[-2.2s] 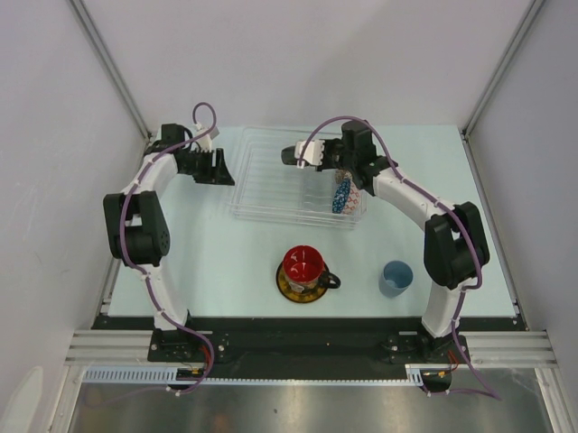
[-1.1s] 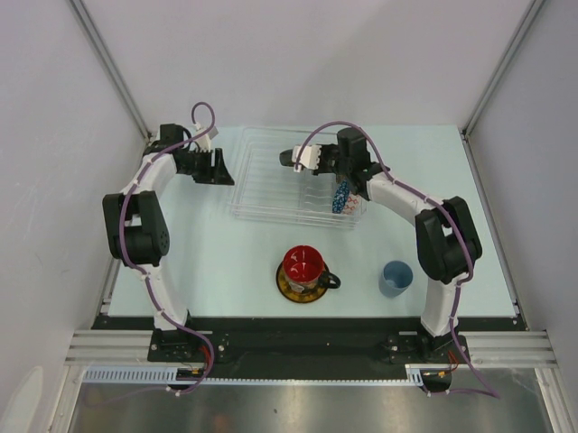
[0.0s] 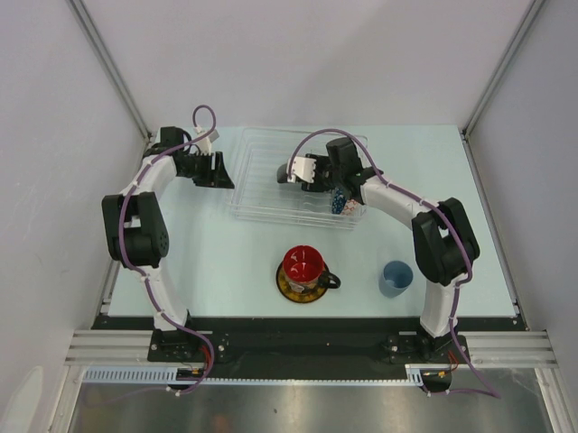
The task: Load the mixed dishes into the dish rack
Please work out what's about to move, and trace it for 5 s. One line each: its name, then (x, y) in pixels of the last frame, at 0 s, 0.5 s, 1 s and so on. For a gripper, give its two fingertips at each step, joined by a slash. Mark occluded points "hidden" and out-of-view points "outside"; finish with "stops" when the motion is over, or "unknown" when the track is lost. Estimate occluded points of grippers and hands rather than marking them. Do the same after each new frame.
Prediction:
black rectangular dish: (309, 172) (310, 171) (310, 171) (310, 172) (313, 175) (319, 178) stops
black skull mug with red interior: (305, 270) (305, 270) (305, 270) (305, 270) (305, 270) (305, 270) (305, 270) (306, 269) (307, 262) (309, 209) (304, 110)
clear wire dish rack: (299, 178) (299, 178) (299, 178) (300, 178) (305, 180) (311, 185) stops
blue and red patterned bowl: (346, 198) (346, 198) (346, 198) (347, 198) (350, 199) hidden (361, 199) stops
robot's left gripper: (222, 185)/(233, 186) (220, 185)/(231, 186) (221, 186)/(231, 186) (225, 190)/(234, 191) (240, 211)/(250, 214) (240, 211)/(252, 216) (223, 189)/(236, 193) (215, 179)/(229, 183) (211, 174)/(224, 178) (209, 139)/(222, 143) (232, 141)/(239, 145)
robot's right gripper: (314, 181)/(316, 165) (320, 180)/(323, 159) (326, 169)/(331, 148) (335, 157)/(353, 137) (331, 180)/(351, 167) (317, 224)/(335, 207) (313, 260)/(325, 246) (312, 257)/(317, 251) (314, 256)/(316, 253) (321, 194)/(323, 192) (309, 105)/(308, 106)

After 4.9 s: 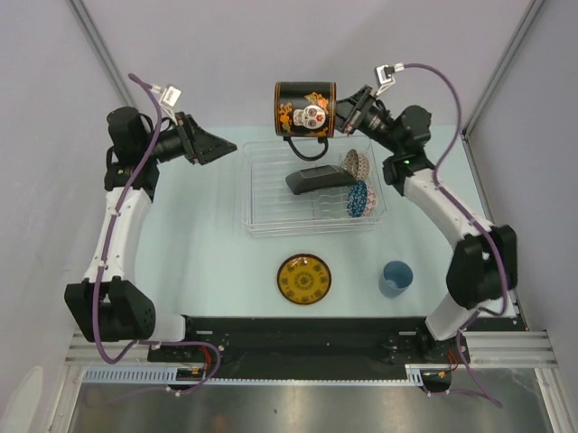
black skull mug with red interior: (305, 112) (297, 108) (289, 107) (282, 107) (279, 96) (279, 96) (279, 98) (257, 89) (238, 86) (264, 134) (264, 141)
robot's left gripper: (229, 142)/(236, 146) (263, 143)/(268, 149) (273, 145)/(280, 151) (283, 143)/(290, 148) (288, 137)/(293, 141) (284, 134)/(286, 135) (282, 137)/(284, 137) (269, 130)/(271, 130) (238, 117)/(241, 117) (258, 166)/(262, 166) (257, 168)/(261, 169)
robot's right gripper: (313, 107)/(313, 107) (295, 108)/(294, 110) (285, 112)/(284, 113) (278, 112)/(277, 113) (271, 102)/(270, 104) (272, 105)/(271, 106) (272, 108)/(271, 109) (276, 109)/(262, 127) (312, 105)/(301, 122) (379, 97)/(383, 96) (375, 115)/(382, 121)

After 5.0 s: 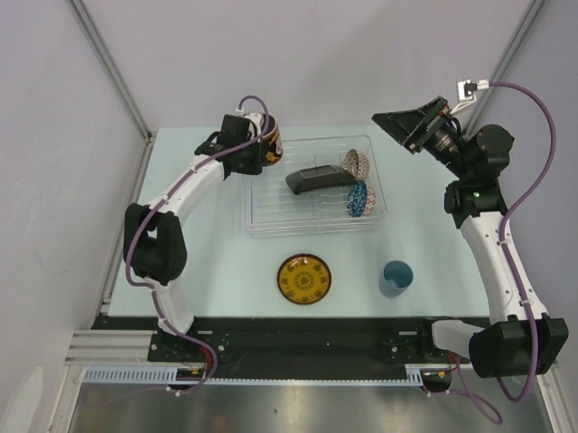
black skull mug with red interior: (264, 141) (263, 154) (265, 163) (267, 167) (267, 167) (263, 167) stops
robot's left gripper: (257, 168)/(261, 169) (256, 183)/(260, 183) (260, 189)/(264, 190) (263, 193)/(267, 193) (257, 191)/(272, 193) (255, 193)/(281, 198) (245, 163)/(274, 169) (226, 186)/(253, 195) (228, 207)/(252, 218) (225, 193)/(249, 205) (223, 207)/(243, 229)
robot's right gripper: (375, 115)/(382, 121) (377, 120)/(384, 128) (378, 120)/(386, 128) (378, 121)/(385, 130) (379, 118)/(385, 128) (381, 118)/(386, 128) (371, 133)/(383, 144) (355, 177)/(380, 184) (339, 208)/(364, 205) (330, 254)/(351, 249) (325, 268)/(344, 263)

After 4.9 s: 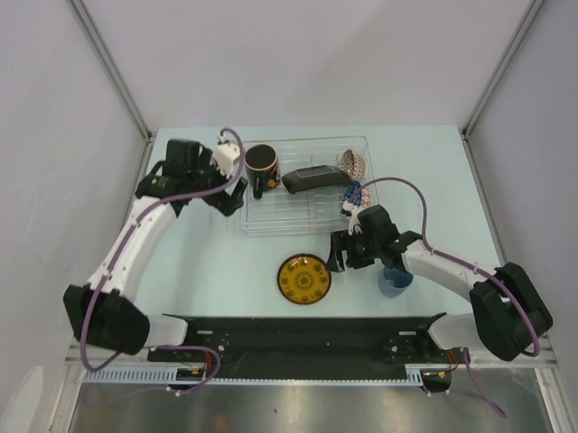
yellow patterned plate: (303, 279) (303, 279) (303, 279) (309, 277) (310, 276) (313, 277) (308, 279) (306, 280) (305, 276) (307, 263) (312, 229)
robot's left gripper: (220, 185)/(243, 204) (241, 240)/(250, 267) (265, 256)/(267, 282) (285, 259)/(283, 286) (286, 261)/(285, 288) (288, 260)/(288, 287) (295, 256)/(295, 282) (298, 254)/(299, 281) (296, 231)/(302, 257) (290, 202)/(299, 229) (303, 192)/(309, 218)
robot's right gripper: (326, 267)/(346, 263) (324, 264)/(340, 261) (322, 269)/(338, 265) (319, 272)/(333, 268) (318, 270)/(330, 266) (323, 270)/(334, 267) (319, 271)/(327, 269) (323, 269)/(323, 269) (324, 266)/(324, 266) (327, 257)/(327, 257) (337, 217)/(337, 217)

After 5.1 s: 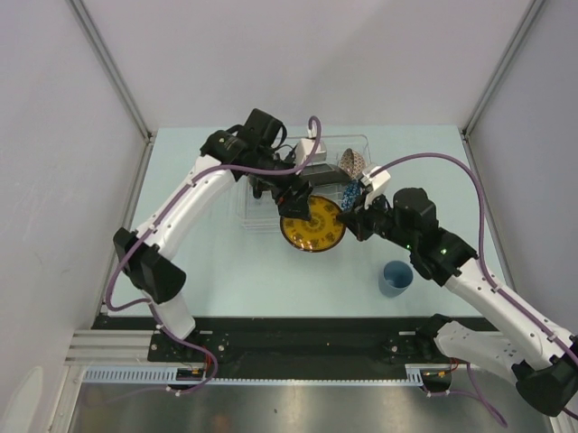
yellow patterned plate: (312, 224) (313, 221) (317, 211) (320, 178) (337, 187) (323, 205) hidden hidden hidden hidden hidden
robot's left gripper: (305, 192)/(311, 218) (316, 207)/(317, 212) (319, 200)/(319, 201) (313, 157)/(314, 158) (337, 173)/(338, 174) (322, 194)/(323, 196) (324, 192)/(324, 194) (331, 197)/(331, 198) stops
robot's right gripper: (338, 215)/(338, 215) (340, 210)/(340, 210) (344, 204)/(344, 204) (354, 206)/(382, 195) (380, 197)/(415, 192) (379, 198)/(413, 192) (374, 204)/(407, 198) (374, 205)/(406, 200) (375, 205)/(407, 200) (370, 211)/(402, 205) (369, 212)/(400, 206)

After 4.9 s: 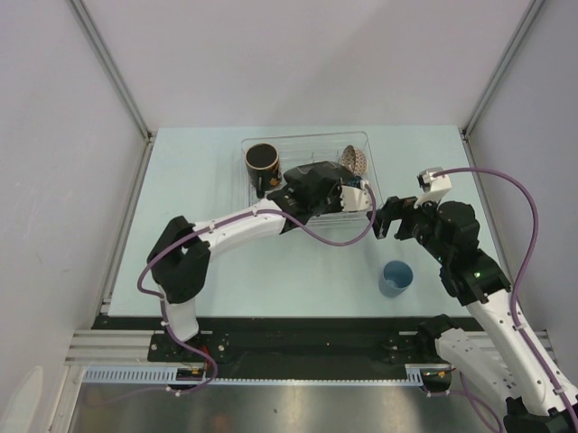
blue plastic cup: (396, 278) (396, 278) (396, 278) (396, 278) (396, 278) (395, 278) (388, 272) (363, 225) (328, 142) (318, 141) (317, 140)
robot's left gripper: (332, 193)/(332, 194) (334, 195)/(334, 196) (333, 192)/(335, 205) (328, 184)/(331, 201) (317, 181)/(321, 199) (292, 173)/(298, 190) (238, 185)/(249, 198) (237, 168)/(250, 181) (272, 132)/(285, 146) (297, 141)/(300, 149) (304, 139)/(302, 144)
robot's right gripper: (369, 212)/(400, 206) (370, 213)/(401, 208) (372, 213)/(402, 208) (372, 227)/(404, 228) (360, 260)/(393, 261) (356, 267)/(389, 270) (366, 278)/(371, 277) (340, 220)/(343, 220) (313, 133)/(313, 133) stops

